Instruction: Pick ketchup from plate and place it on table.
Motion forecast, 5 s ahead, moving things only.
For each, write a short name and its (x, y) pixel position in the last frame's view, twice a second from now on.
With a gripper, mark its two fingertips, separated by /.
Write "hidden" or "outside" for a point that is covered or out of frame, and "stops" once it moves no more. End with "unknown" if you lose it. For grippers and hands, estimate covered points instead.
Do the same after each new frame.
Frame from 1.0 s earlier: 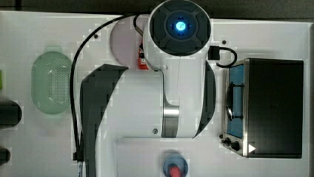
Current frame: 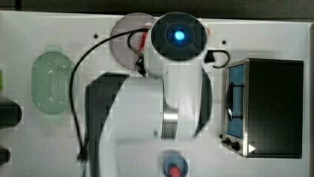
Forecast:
red ketchup bottle: (146, 46) hidden hidden hidden hidden (142, 42) (145, 40) hidden hidden hidden (177, 75)
robot gripper: (145, 57)/(184, 61) (137, 50)/(167, 52) (134, 46)/(162, 46) (134, 44)/(159, 43) (134, 45)/(158, 44) (135, 47)/(157, 46) (140, 44)/(152, 44) (144, 42)/(158, 43) (159, 46)/(174, 48) (173, 49)/(190, 53) (170, 76)/(185, 79)

